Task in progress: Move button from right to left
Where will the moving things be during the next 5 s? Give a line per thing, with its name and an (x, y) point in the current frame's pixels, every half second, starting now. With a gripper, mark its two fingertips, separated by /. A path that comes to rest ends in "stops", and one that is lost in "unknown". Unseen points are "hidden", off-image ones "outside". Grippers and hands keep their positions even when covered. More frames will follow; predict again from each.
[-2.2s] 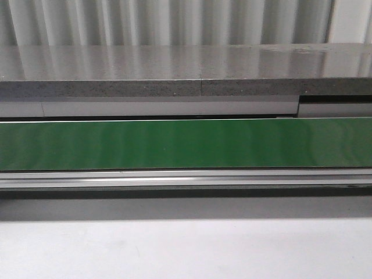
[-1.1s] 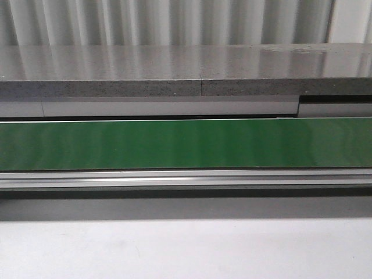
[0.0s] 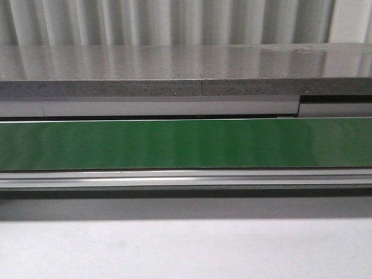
yellow push button: hidden hidden hidden hidden hidden hidden hidden hidden hidden (371, 114) (366, 129)

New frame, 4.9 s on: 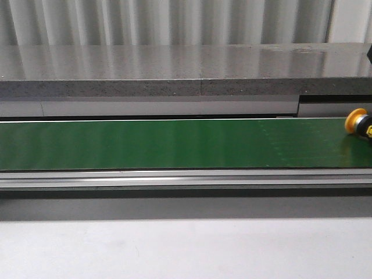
yellow push button: (369, 128) (355, 132) (336, 133) (316, 134) (294, 134) (273, 134) (251, 135) (229, 135) (208, 135) (186, 135) (165, 135)
robot's left gripper: outside outside outside outside outside outside outside outside outside outside/(33, 91) (79, 115)/(124, 107)

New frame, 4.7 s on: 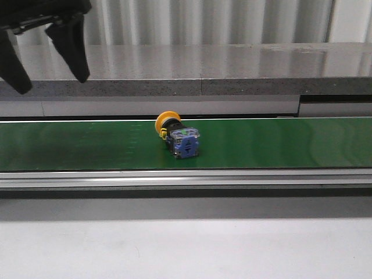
yellow push button: (178, 135) (157, 135) (141, 135) (118, 117) (60, 81) hidden hidden hidden hidden hidden hidden
robot's left gripper: (25, 110)/(72, 102) (104, 123)/(149, 116) (120, 160)/(164, 155) (124, 163)/(152, 160) (45, 99)/(74, 100) outside outside outside outside outside outside

